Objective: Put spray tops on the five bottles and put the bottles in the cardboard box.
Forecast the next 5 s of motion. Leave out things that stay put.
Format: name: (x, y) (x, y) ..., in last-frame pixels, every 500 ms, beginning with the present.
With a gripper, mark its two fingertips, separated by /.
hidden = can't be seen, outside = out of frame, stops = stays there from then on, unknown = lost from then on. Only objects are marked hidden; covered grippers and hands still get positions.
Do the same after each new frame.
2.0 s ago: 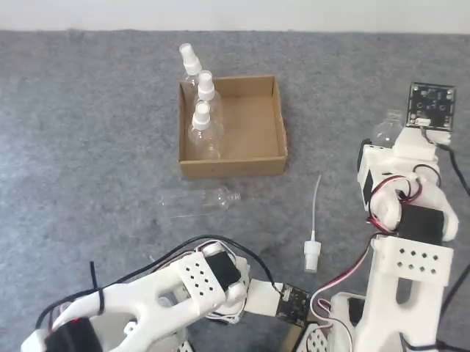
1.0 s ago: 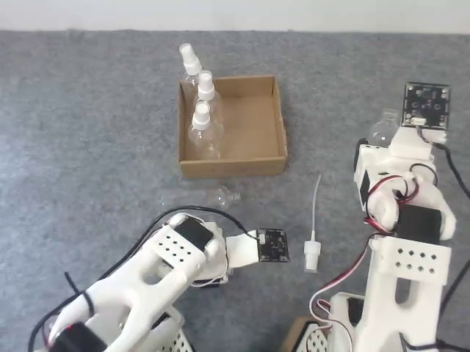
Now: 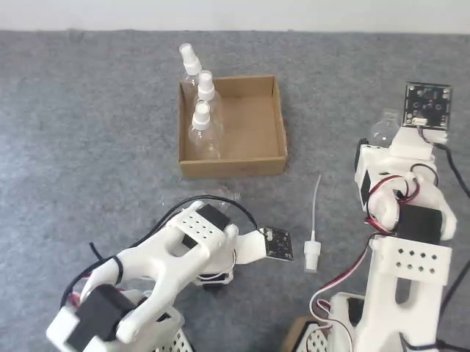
clear plastic bottle: (380, 142) (377, 141) (364, 141) (330, 143) (296, 149) (281, 154) (254, 167) (229, 181) (220, 189) (217, 192) (217, 192)
white spray top with tube: hidden hidden hidden hidden (167, 148) (159, 127) (147, 114) (136, 114) (145, 117) (147, 127) (149, 138)
left gripper: (217, 255)/(218, 263) (210, 250)/(212, 256) (195, 229)/(199, 234) (176, 183)/(185, 186) (160, 139)/(179, 142) (146, 110)/(172, 107) (128, 96)/(158, 88) (112, 95)/(147, 87) (123, 100)/(156, 91) (123, 111)/(156, 101) (126, 123)/(159, 113)
right gripper: (363, 138)/(399, 142) (359, 138)/(395, 141) (345, 140)/(382, 141) (312, 145)/(349, 141) (277, 155)/(314, 146) (263, 159)/(299, 148) (233, 171)/(267, 153) (207, 185)/(238, 162) (197, 194)/(227, 168) (193, 198)/(222, 171) (193, 198)/(222, 171)

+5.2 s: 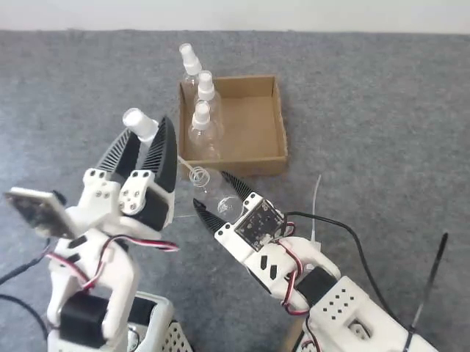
white spray top with tube: (156, 139) (168, 144) (184, 158) (202, 172) (201, 172) (203, 175) (202, 175) (201, 175) (200, 177) (202, 182) (211, 191)
left gripper: (134, 123)/(166, 115) (148, 131)/(177, 125) (164, 136)/(198, 135) (157, 132)/(199, 134) (137, 135)/(177, 131) (160, 139)/(194, 139) (160, 138)/(192, 138) (142, 136)/(183, 134) (118, 145)/(161, 138) (124, 154)/(165, 146) (157, 154)/(198, 154)
right gripper: (193, 198)/(222, 171) (195, 196)/(223, 170) (196, 196)/(224, 169) (196, 195)/(225, 169) (196, 195)/(225, 169) (200, 198)/(228, 172) (198, 198)/(226, 172) (197, 199)/(225, 172) (197, 200)/(225, 174) (195, 203)/(223, 177) (193, 207)/(223, 181)

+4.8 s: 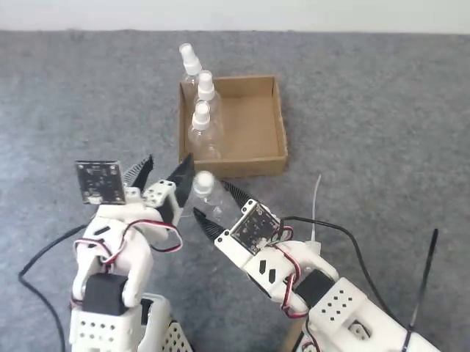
clear plastic bottle: (211, 201) (214, 197) (222, 192) (237, 178) (257, 157) (264, 120) (260, 93) (250, 89) (250, 86) (258, 88) (265, 89)
white spray top with tube: (206, 188) (213, 191) (218, 183) (234, 166) (256, 140) (264, 100) (260, 71) (249, 68) (250, 65) (260, 67) (269, 69)
left gripper: (151, 154)/(192, 153) (149, 152)/(190, 152) (114, 157)/(155, 150) (87, 176)/(126, 162) (89, 194)/(125, 178) (90, 197)/(125, 182) stops
right gripper: (193, 207)/(220, 180) (194, 205)/(224, 179) (202, 197)/(231, 171) (217, 180)/(249, 158) (236, 157)/(272, 138) (243, 118)/(281, 102) (242, 88)/(278, 76) (234, 84)/(266, 75) (236, 83)/(266, 75) (243, 84)/(272, 78) (250, 86)/(279, 81)

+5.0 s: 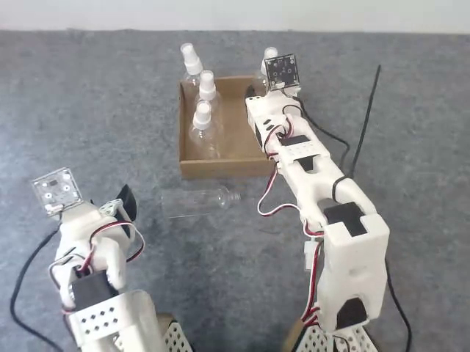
white spray top with tube: (269, 69) (272, 70) (268, 70) (260, 73) stops
left gripper: (91, 199)/(126, 184) (91, 199)/(126, 184) (91, 199)/(126, 184) (91, 199)/(126, 184) (91, 200)/(127, 184) (92, 200)/(127, 185) (92, 200)/(128, 185) (92, 200)/(128, 185) (91, 200)/(127, 185) (84, 204)/(119, 186) (78, 208)/(113, 188)
right gripper: (250, 86)/(279, 81) (252, 89)/(281, 83) (250, 89)/(280, 83) (244, 94)/(278, 86) (241, 102)/(278, 91) (244, 106)/(280, 95) (248, 114)/(283, 102) (249, 125)/(285, 113) (236, 142)/(273, 126) (218, 156)/(258, 145) (201, 163)/(243, 162)

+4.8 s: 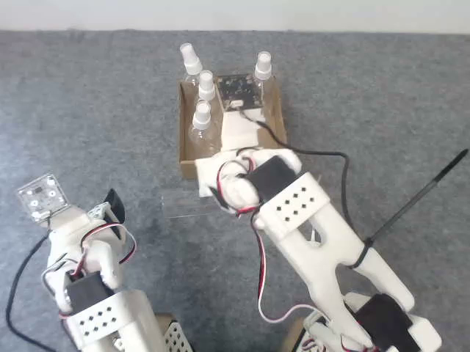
clear plastic bottle: (200, 202) (200, 202) (200, 202) (200, 202) (200, 202) (200, 202) (200, 202) (200, 200) (204, 204) (232, 224) (267, 249)
left gripper: (78, 208)/(112, 188) (79, 208)/(113, 188) (81, 206)/(116, 190) (72, 211)/(105, 192) stops
right gripper: (205, 164)/(247, 158) (195, 163)/(236, 167) (208, 149)/(252, 156) (190, 162)/(234, 170) (180, 177)/(218, 193) (180, 183)/(215, 201) (185, 184)/(215, 207) (190, 185)/(213, 209) (199, 188)/(218, 211) (224, 207)/(243, 224) (254, 230)/(274, 239)

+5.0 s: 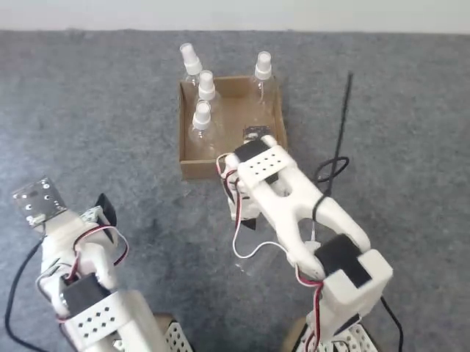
clear plastic bottle: (267, 249) (279, 256) (279, 256) (279, 256) (277, 261) (275, 265) (272, 266) (281, 262) (289, 245) (282, 236) (270, 236)
right gripper: (254, 230)/(274, 239) (269, 232)/(292, 232) (278, 225)/(305, 223) (279, 233)/(312, 235) (273, 239)/(304, 243) (267, 245)/(296, 251) (260, 250)/(289, 252) (263, 254)/(289, 244) (262, 248)/(281, 228) (253, 244)/(267, 219) (243, 244)/(254, 218)

